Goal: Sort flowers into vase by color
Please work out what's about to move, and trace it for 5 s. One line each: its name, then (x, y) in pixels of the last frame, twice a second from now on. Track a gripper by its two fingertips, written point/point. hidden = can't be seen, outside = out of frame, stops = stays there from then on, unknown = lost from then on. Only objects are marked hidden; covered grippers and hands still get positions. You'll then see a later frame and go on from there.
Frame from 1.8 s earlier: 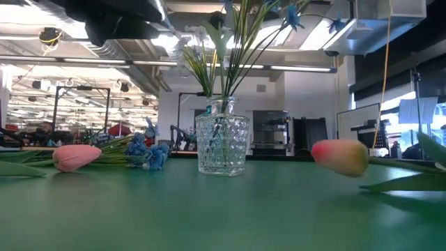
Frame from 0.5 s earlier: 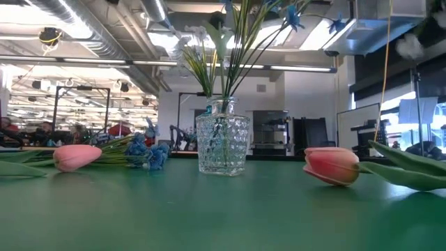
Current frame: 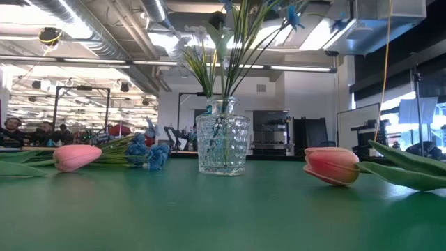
white flower bunch: (345, 13) (300, 7) hidden hidden hidden hidden hidden hidden hidden (263, 15) (265, 19)

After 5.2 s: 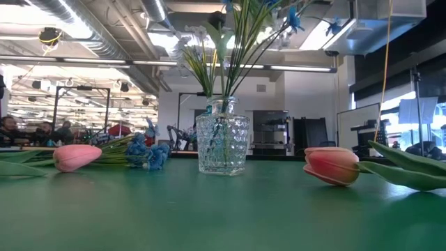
white flower bunch: (266, 21) (265, 25) (264, 27) (262, 28) (263, 29) (267, 24) (259, 19) (249, 10) hidden hidden hidden

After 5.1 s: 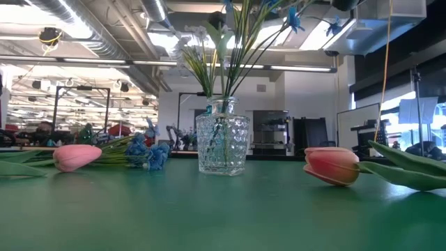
white flower bunch: hidden hidden hidden hidden hidden hidden (313, 6) (312, 7) (296, 10) (284, 24) (272, 33)
robot's left gripper: outside outside outside outside outside outside outside outside outside outside (152, 22)/(153, 21)
robot's right gripper: outside outside outside outside outside outside outside outside outside (274, 25)/(274, 25) (244, 54)/(244, 54)

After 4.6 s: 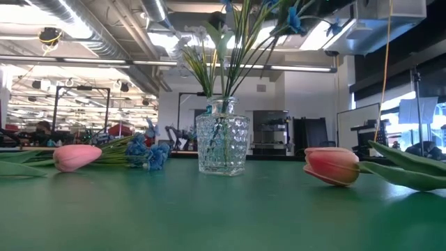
white flower bunch: (282, 28) (270, 35) (257, 42) (248, 49) (240, 55) (234, 59) (231, 60) (229, 64) (228, 69) (227, 75) (227, 75)
robot's left gripper: outside (153, 28)/(153, 28) (154, 49)/(154, 48) stops
robot's right gripper: (271, 35)/(271, 35) (239, 54)/(239, 54) (231, 61)/(231, 61) (229, 56)/(229, 56) (225, 73)/(225, 73) (229, 73)/(230, 73) (244, 62)/(244, 66) (261, 53)/(260, 58) (257, 78)/(256, 81) (267, 83)/(265, 83) (274, 73)/(272, 74)

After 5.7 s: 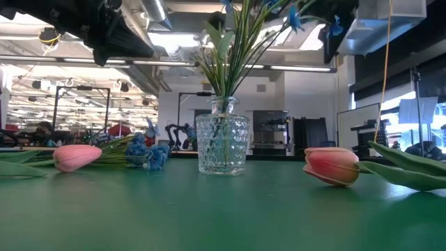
robot's right gripper: (331, 55)/(327, 63) (365, 44)/(351, 60) (422, 95)/(388, 108) outside/(422, 114) outside/(409, 8) outside outside outside outside outside outside

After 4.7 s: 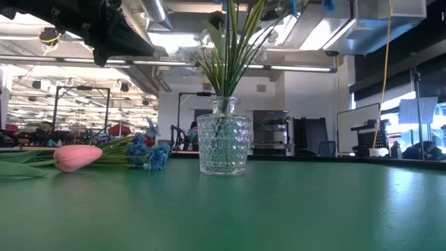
orange-pink tulip: hidden hidden hidden hidden (279, 28) (263, 32) (246, 37) (241, 39) (236, 45) (228, 58) (225, 66)
robot's left gripper: (153, 52)/(153, 51) (153, 51)/(154, 51) (159, 33)/(160, 32) (173, 46)/(173, 46) (184, 71)/(184, 71) (195, 98)/(195, 97) (195, 102)/(196, 102) (195, 102)/(196, 102) (194, 104)/(195, 104) stops
robot's right gripper: outside outside outside (259, 38)/(259, 38) (273, 37)/(273, 37) (264, 36)/(264, 36) (243, 33)/(243, 33) (238, 39)/(238, 39) (231, 46)/(231, 46) (227, 59)/(227, 59) (223, 84)/(223, 84)

